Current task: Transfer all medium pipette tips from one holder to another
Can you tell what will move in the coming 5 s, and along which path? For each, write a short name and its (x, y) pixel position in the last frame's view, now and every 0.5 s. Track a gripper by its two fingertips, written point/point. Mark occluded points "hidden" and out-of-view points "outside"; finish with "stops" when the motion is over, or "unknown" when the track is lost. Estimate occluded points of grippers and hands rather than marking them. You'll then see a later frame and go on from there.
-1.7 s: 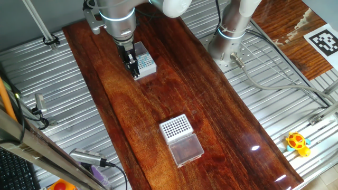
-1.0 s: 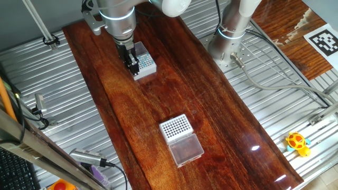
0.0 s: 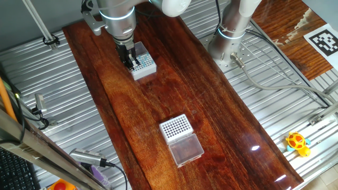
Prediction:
gripper: (130, 69)/(130, 69) (130, 69)/(130, 69) (131, 69)/(131, 69) (128, 67)/(128, 67) (128, 67)/(128, 67) (127, 67)/(127, 67) (130, 69)/(128, 68) (133, 72)/(126, 66) (135, 72)/(128, 66) (139, 70)/(133, 66) (138, 70)/(132, 66)

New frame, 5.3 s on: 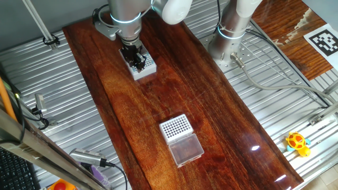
blue pipette tip: (135, 70) (135, 70) (135, 71) (134, 69) (134, 65) (134, 66) (134, 68) (134, 70) (140, 77) (147, 85) (154, 93)
gripper: (138, 70)/(132, 66) (137, 71)/(132, 67) (136, 71)/(133, 69) (134, 68)/(133, 68) (135, 63)/(134, 62) (134, 65)/(133, 65) (134, 67)/(133, 67) (135, 67)/(134, 67) (135, 67)/(134, 67) (141, 76)/(140, 75) (156, 93)/(155, 92)

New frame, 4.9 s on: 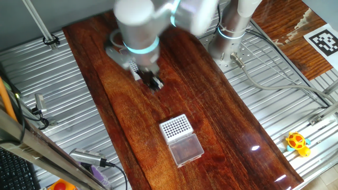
blue pipette tip: (153, 92) (159, 99) (165, 106) (171, 112) (174, 114) (178, 121) (180, 125) (183, 124) (183, 125) stops
gripper: (153, 89)/(152, 89) (169, 105)/(168, 104) (172, 107)/(171, 106) (171, 107)/(170, 106) (175, 112)/(174, 111) (180, 120)/(179, 119) (182, 122)/(182, 121) stops

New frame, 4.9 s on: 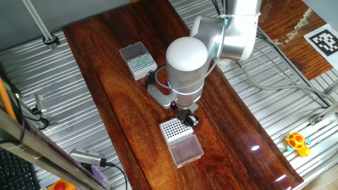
gripper: (185, 123)/(184, 122) (185, 123)/(183, 121) (186, 124)/(180, 119) (176, 109)/(174, 107) (175, 108)/(175, 108) (175, 107)/(175, 107) (174, 106)/(174, 106) (164, 88)/(164, 88) (157, 71)/(157, 71) (155, 72)/(155, 72) (143, 68)/(143, 68)

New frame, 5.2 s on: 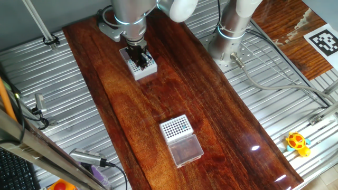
blue pipette tip: (137, 66) (137, 66) (137, 66) (137, 66) (137, 66) (137, 66) (137, 63) (137, 60) (140, 62) (150, 74) (158, 87)
gripper: (142, 68)/(139, 66) (138, 66)/(135, 64) (137, 67)/(134, 65) (139, 66)/(135, 65) (138, 66)/(136, 65) (137, 65)/(136, 65) (138, 60)/(137, 60) (138, 56)/(137, 56) (141, 59)/(140, 58) (150, 71)/(149, 71) (159, 85)/(158, 85)

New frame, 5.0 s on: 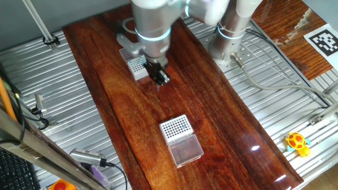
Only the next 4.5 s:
blue pipette tip: (158, 87) (164, 90) (164, 90) (170, 102) (177, 116) (182, 121) stops
gripper: (157, 83)/(156, 82) (164, 87)/(163, 86) (164, 88)/(163, 87) (167, 94)/(166, 93) (176, 111)/(175, 110) (183, 118)/(182, 117) stops

